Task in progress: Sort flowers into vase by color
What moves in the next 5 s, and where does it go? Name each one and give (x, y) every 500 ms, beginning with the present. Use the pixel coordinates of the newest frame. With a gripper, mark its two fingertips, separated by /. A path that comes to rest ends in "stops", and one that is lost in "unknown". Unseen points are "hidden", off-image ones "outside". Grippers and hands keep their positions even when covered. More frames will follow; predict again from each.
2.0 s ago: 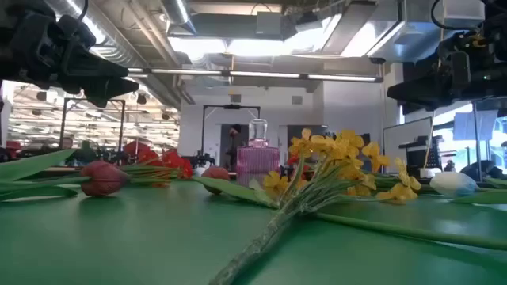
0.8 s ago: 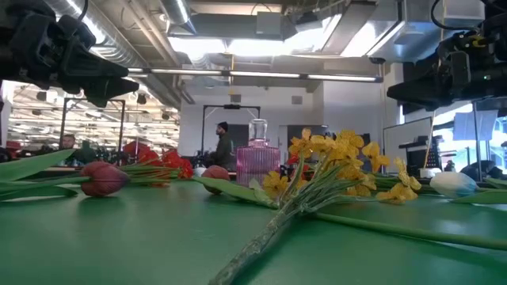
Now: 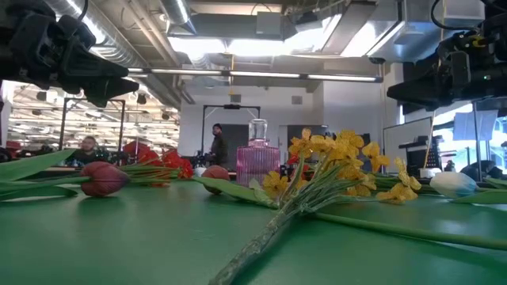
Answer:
robot's right gripper: (390, 93)/(389, 96) (390, 93)/(389, 96) (390, 93)/(389, 96) (390, 90)/(389, 94) (390, 67)/(390, 72) (394, 57)/(396, 62) (388, 66)/(389, 74) (369, 67)/(370, 76) (394, 127)/(397, 132) (389, 151)/(393, 157) (401, 165)/(400, 168)

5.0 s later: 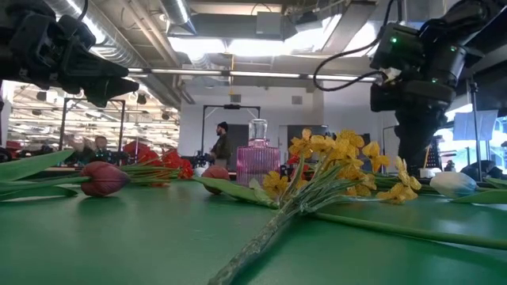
red flower bunch: (337, 173) (337, 173) (337, 173) (336, 173) (335, 173) (332, 115) (322, 13) (282, 30) (269, 48) (278, 57) (291, 63)
robot's right gripper: (401, 165)/(400, 168) (396, 191)/(394, 191) (387, 177)/(384, 175) (389, 195)/(391, 191) (392, 198)/(393, 198) (359, 121)/(359, 122) outside (278, 27)/(277, 28) (262, 50)/(261, 50) (260, 57)/(259, 65) (274, 65)/(274, 78)

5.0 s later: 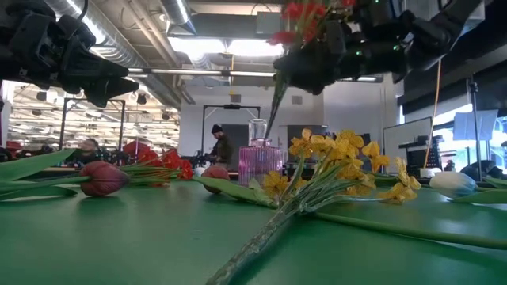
red flower bunch: (291, 63) (293, 64) (294, 64) (296, 65) (296, 65) (295, 66) (295, 66) (302, 69) (310, 72) (316, 75) (315, 76)
robot's right gripper: (274, 65)/(274, 78) (296, 52)/(296, 64) (310, 36)/(309, 51) (286, 59)/(285, 74) (297, 47)/(297, 60) (300, 32)/(300, 45) (296, 37)/(297, 50) (291, 41)/(294, 55) (296, 22)/(298, 39) (285, 11)/(288, 31) (278, 25)/(283, 39)

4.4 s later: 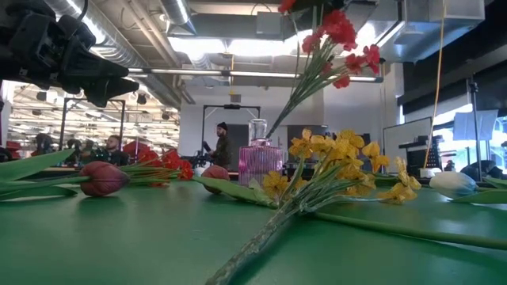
robot's right gripper: (288, 10)/(291, 30) (276, 30)/(281, 44) (281, 2)/(285, 17) outside (337, 12)/(346, 22) (379, 27)/(393, 35) (399, 81)/(415, 91) (385, 102)/(404, 112) (387, 86)/(403, 108) (377, 84)/(382, 113) (374, 74)/(377, 106)

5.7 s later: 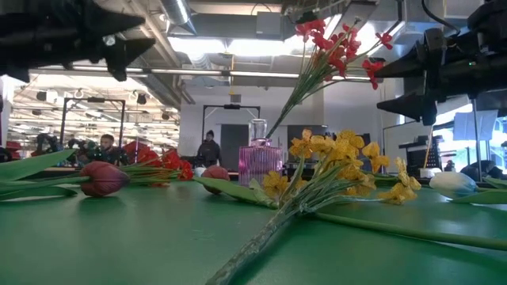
red flower bunch: (322, 75) (322, 75) (322, 75) (322, 75) (322, 75) (322, 76) (317, 81) (309, 83) (299, 81) (289, 80) (295, 80)
pink ribbed glass vase: (261, 165) (261, 165) (261, 165) (261, 165) (261, 165) (261, 165) (261, 165) (258, 164) (253, 164) (247, 164) (247, 164)
robot's left gripper: (156, 38)/(145, 19) (170, 51)/(162, 33) (236, 71)/(238, 57) (286, 95)/(290, 84) (285, 111)/(292, 102) (291, 102)/(297, 93) (301, 107)/(306, 102) (301, 107)/(302, 107) (298, 99)/(298, 98) (280, 113)/(283, 110) (270, 111)/(275, 104)
robot's right gripper: (373, 76)/(378, 106) (373, 76)/(378, 106) (373, 76)/(378, 106) (374, 81)/(378, 109) (375, 84)/(379, 111) stops

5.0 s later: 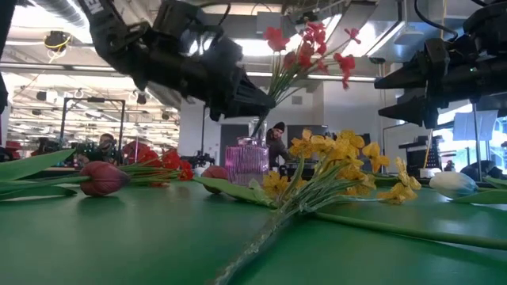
yellow flower bunch: (356, 176) (356, 176) (356, 176) (356, 176) (356, 176) (356, 176) (350, 170) (327, 122) (306, 83) (287, 64) (272, 49)
robot's left gripper: (270, 111)/(275, 104) (227, 76)/(231, 68) (192, 105)/(198, 97) (201, 98)/(202, 94) (202, 100)/(203, 96) (203, 92)/(203, 88) (200, 96)/(201, 91) (201, 94)/(202, 88) (203, 87)/(204, 81) stops
robot's right gripper: (375, 86)/(379, 113) (379, 58)/(373, 90) (384, 104)/(397, 120) (389, 154)/(414, 151) (372, 166)/(394, 166) (376, 191)/(395, 189) (375, 188)/(380, 188) (343, 143)/(343, 143) (315, 77)/(315, 77) (289, 64)/(289, 64) (266, 70)/(266, 71)

